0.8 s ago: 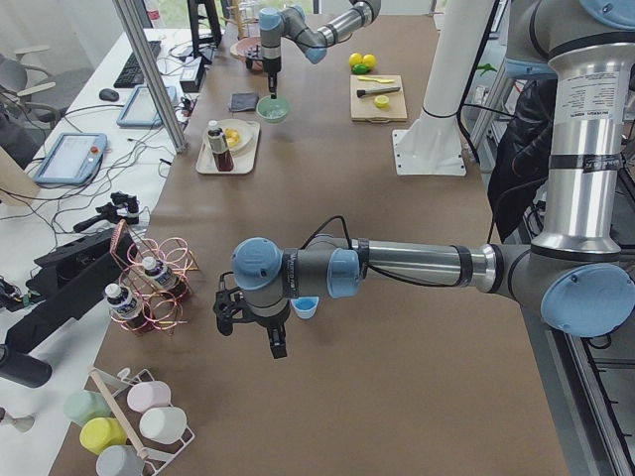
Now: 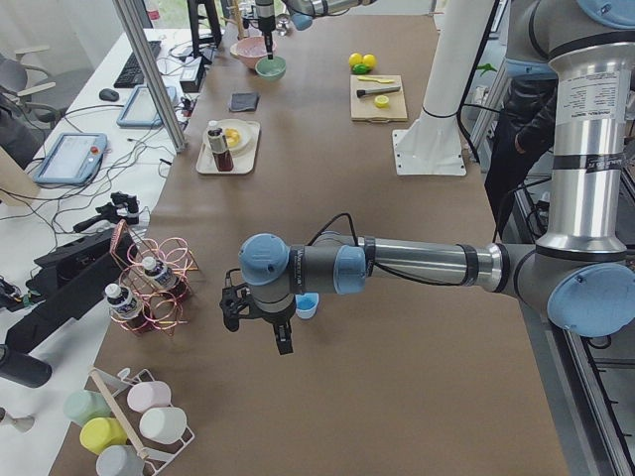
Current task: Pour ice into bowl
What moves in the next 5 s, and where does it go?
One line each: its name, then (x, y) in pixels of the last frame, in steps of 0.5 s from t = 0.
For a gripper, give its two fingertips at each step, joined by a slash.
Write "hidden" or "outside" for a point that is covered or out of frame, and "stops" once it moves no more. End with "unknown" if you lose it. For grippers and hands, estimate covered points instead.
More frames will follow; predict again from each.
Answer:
green bowl: (271, 68) (283, 58) (296, 48) (306, 41) (309, 43) stops
robot's right gripper: (272, 60)/(272, 60) (286, 45)/(285, 45) (298, 36)/(298, 36) (305, 35)/(305, 35) (309, 37)/(308, 37) (309, 38)/(309, 37) (310, 39)/(309, 38) (310, 39)/(308, 35) (305, 33)/(304, 27) (299, 23)/(300, 16) (293, 15)/(295, 8)

